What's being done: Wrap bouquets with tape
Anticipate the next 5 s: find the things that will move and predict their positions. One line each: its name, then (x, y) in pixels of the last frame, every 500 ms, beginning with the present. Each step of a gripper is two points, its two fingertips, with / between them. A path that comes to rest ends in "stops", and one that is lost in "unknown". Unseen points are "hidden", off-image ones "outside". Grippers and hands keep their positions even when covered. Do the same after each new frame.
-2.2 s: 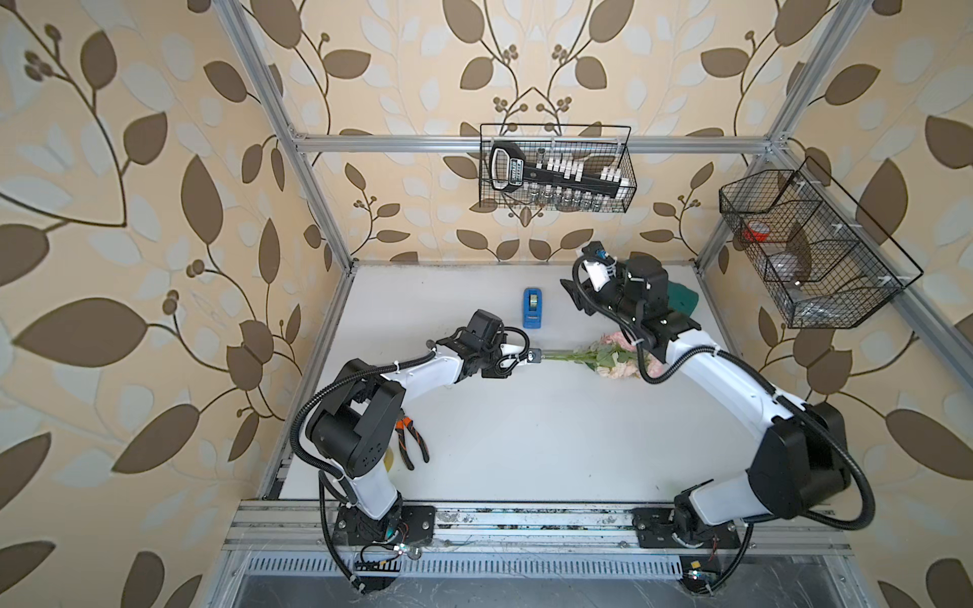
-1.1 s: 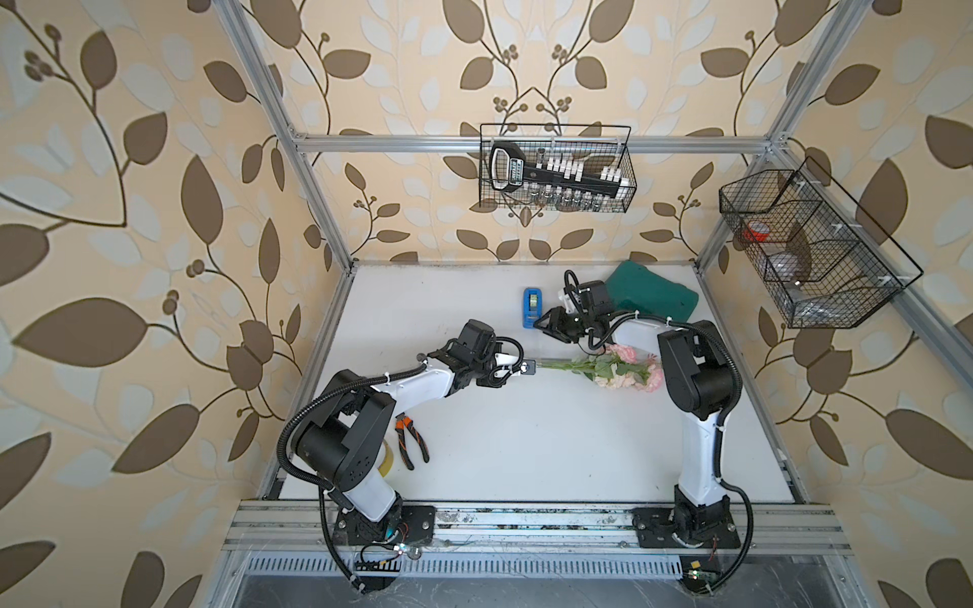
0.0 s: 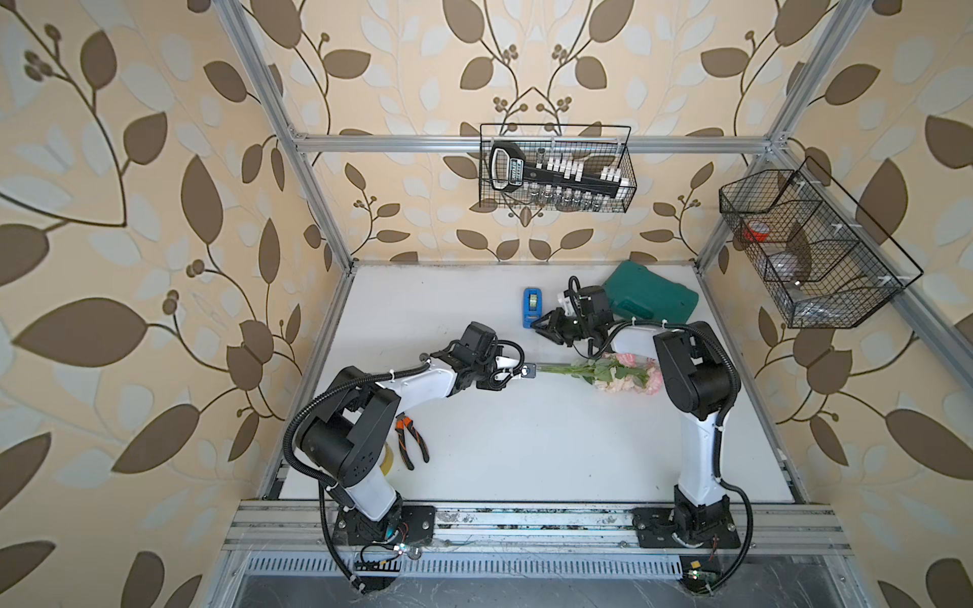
pink flower bouquet: (596, 371) (596, 372) (596, 369) (591, 363) (589, 361) (586, 358) (591, 366) (603, 384) (592, 344) (605, 297) (608, 298)
robot's left gripper: (512, 366)/(512, 370) (511, 368)/(511, 371) (512, 364)/(512, 368) (509, 357)/(509, 360) (510, 358)/(510, 361) (509, 356)/(509, 360) (509, 356)/(509, 359) (517, 368)/(517, 372) (501, 358)/(502, 362) (502, 334)/(504, 338) (505, 337)/(506, 341)
robot's right gripper: (532, 324)/(537, 329) (533, 327)/(535, 329) (533, 332)/(534, 332) (532, 332)/(532, 333) (533, 332)/(533, 333) (532, 333)/(532, 334) (528, 345)/(529, 346) (561, 299)/(571, 320) (590, 260)/(606, 255) (564, 393)/(574, 359) (535, 388)/(544, 356)

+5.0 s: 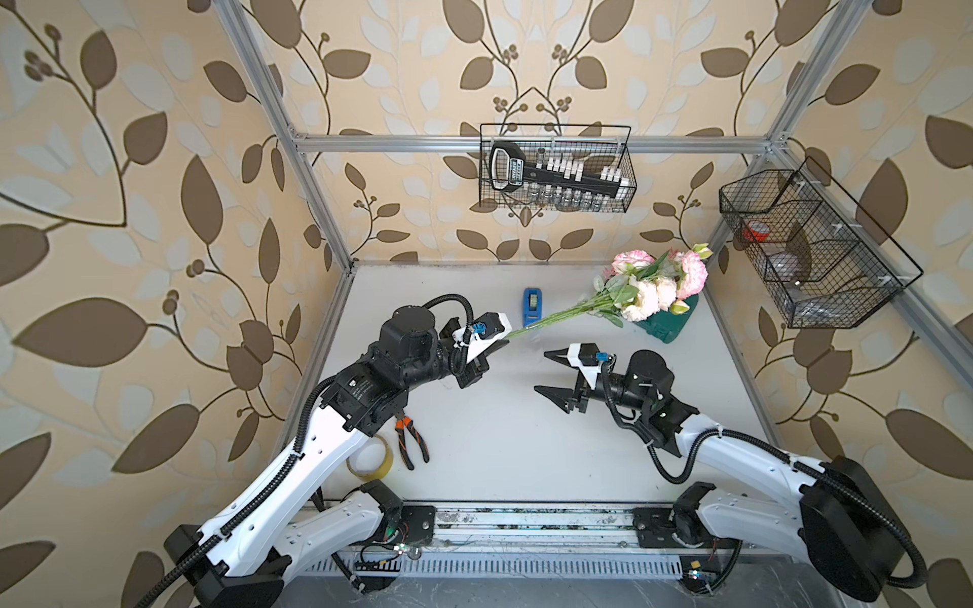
pink flower bouquet: (608, 298) (611, 295) (591, 300) (578, 336) (585, 369) (593, 404) (585, 395) (596, 322) (611, 322) (614, 318) (616, 313)
robot's left gripper: (505, 337)/(506, 341) (505, 338)/(506, 341) (496, 328)/(498, 332) (490, 353)/(490, 357) (492, 367)/(492, 371) (494, 377)/(493, 381) (490, 376)/(489, 380) (491, 342)/(492, 346) stops
robot's right gripper: (535, 388)/(544, 356) (532, 362)/(533, 360) (547, 369)/(547, 368) (543, 329)/(544, 327) (523, 325)/(524, 324) (526, 334)/(530, 313) (541, 288)/(555, 263) (545, 400)/(554, 365) (526, 386)/(542, 352) (514, 375)/(528, 347) (523, 355)/(543, 330)

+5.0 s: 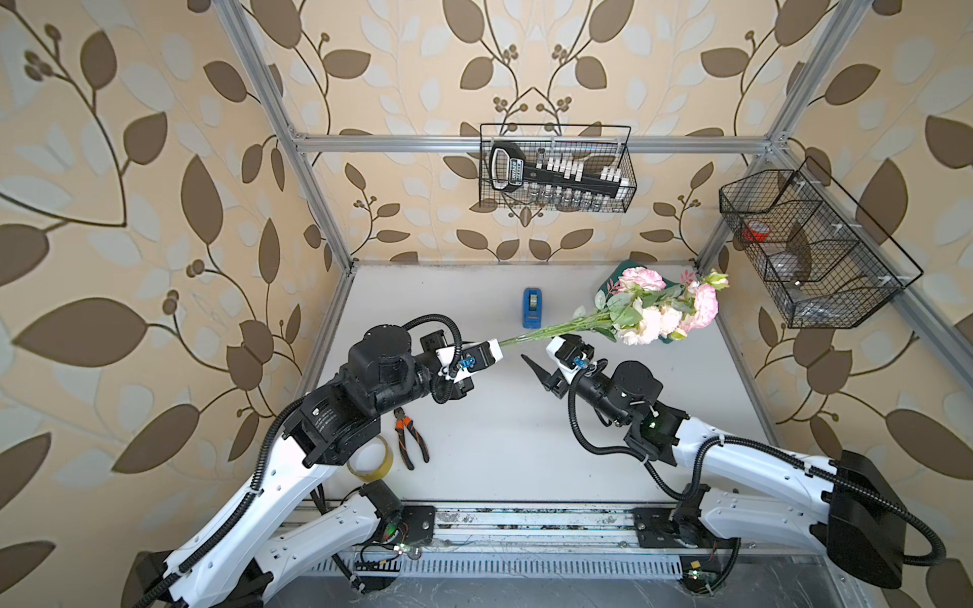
pink flower bouquet: (616, 313) (620, 309) (608, 303) (586, 317) (588, 313) (604, 319) (601, 323) (596, 328) (585, 321) (578, 354) (587, 322)
robot's right gripper: (523, 355)/(543, 330) (518, 357)/(540, 329) (520, 358)/(522, 356) (523, 360)/(524, 358) (530, 373)/(544, 344) (520, 382)/(535, 352) (525, 374)/(526, 372) (520, 336)/(521, 334) (514, 332)/(523, 319) (545, 286)/(560, 271) (536, 391)/(545, 363)

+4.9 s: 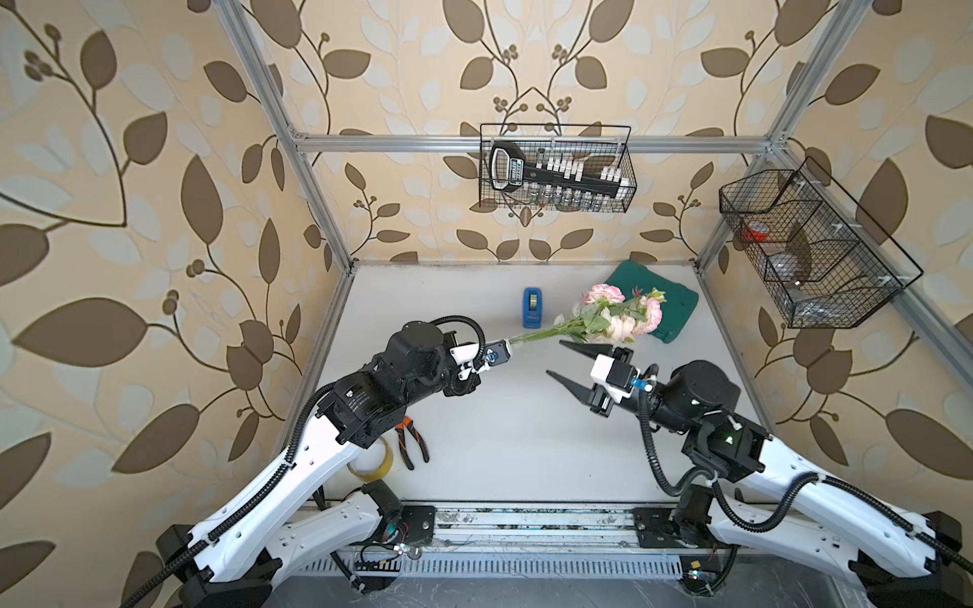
pink flower bouquet: (585, 324) (596, 310) (602, 312) (596, 314) (586, 321) (566, 311) (551, 283) (549, 273) (542, 241) (550, 246) (568, 239)
robot's left gripper: (485, 346)/(486, 350) (483, 344)/(485, 348) (486, 347)/(487, 351) (485, 342)/(486, 346) (483, 346)/(484, 349) (479, 342)/(480, 346) (473, 323)/(475, 326) (474, 320)/(476, 323) (475, 313)/(493, 340) (495, 320)/(511, 349) (520, 344)/(521, 346)
robot's right gripper: (546, 371)/(557, 343) (516, 389)/(531, 359) (513, 359)/(528, 338) (517, 361)/(518, 359) (504, 335)/(507, 332) (517, 292)/(545, 270) (521, 304)/(541, 308) (497, 303)/(509, 310) (499, 293)/(500, 294) (521, 306)/(522, 305) (522, 319)/(522, 318)

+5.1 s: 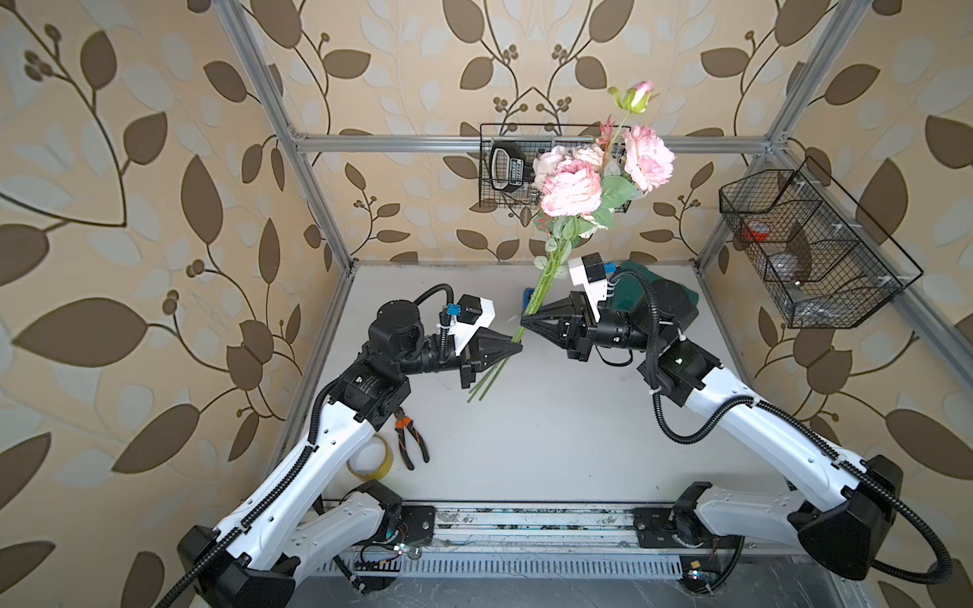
pink flower bouquet: (570, 237) (548, 233) (525, 228) (510, 234) (531, 224) (535, 232) (508, 224) (536, 233) (554, 229) (548, 240) (529, 240)
robot's left gripper: (521, 343)/(521, 346) (509, 325)/(510, 326) (495, 311)/(497, 313) (478, 299)/(504, 319) (510, 331)/(515, 340) (504, 326)/(506, 328) (486, 312)/(488, 314) (499, 317)/(509, 330) (522, 327)/(527, 344) (514, 323)/(516, 325) (486, 310)/(504, 323)
robot's right gripper: (523, 318)/(523, 316) (498, 295)/(512, 289) (493, 284)/(506, 282) (488, 280)/(491, 279) (500, 297)/(501, 294) (500, 274)/(508, 271) (483, 262)/(485, 262) (507, 280)/(508, 279) (509, 300)/(509, 297) (498, 284)/(507, 278) (489, 276)/(491, 276)

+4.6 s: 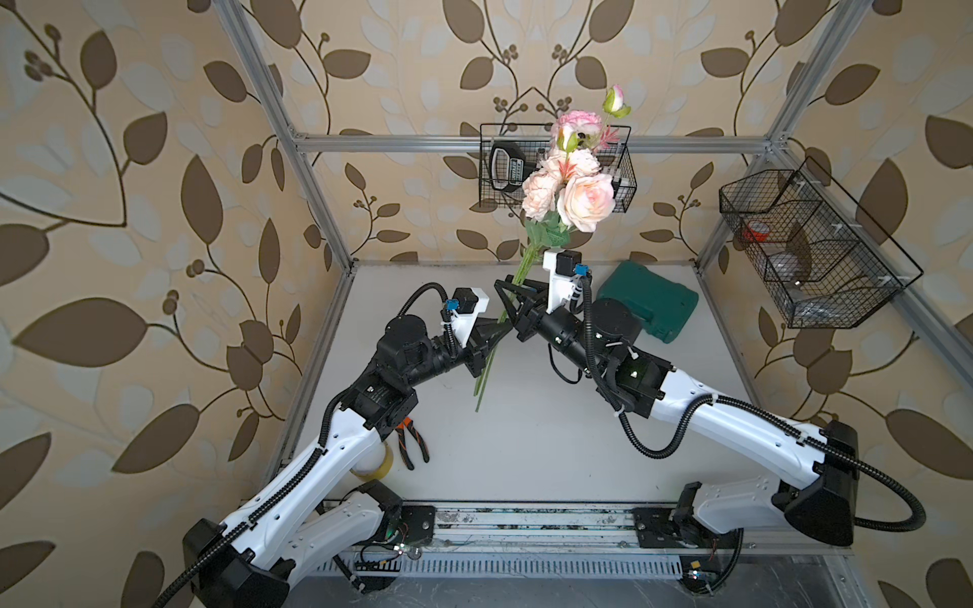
pink flower bouquet: (547, 242) (525, 240) (562, 240) (565, 243) (555, 244) (553, 239) (568, 235) (531, 243) (460, 298) (448, 347) (454, 347)
robot's left gripper: (509, 321)/(510, 323) (477, 304)/(509, 327) (516, 325)/(531, 349) (522, 335)/(523, 337) (501, 319)/(503, 320) (506, 314)/(527, 333) (527, 327)/(529, 329) (504, 311)/(506, 312) (451, 341)/(453, 340) (461, 370)/(463, 370) (434, 375)/(468, 361)
robot's right gripper: (498, 282)/(507, 278) (490, 276)/(492, 275) (509, 300)/(509, 298) (509, 288)/(514, 284) (502, 276)/(503, 276) (509, 281)/(511, 280) (514, 287)/(517, 282) (498, 276)/(510, 274) (577, 324)/(604, 315) (602, 335)/(639, 329) (591, 345)/(633, 334)

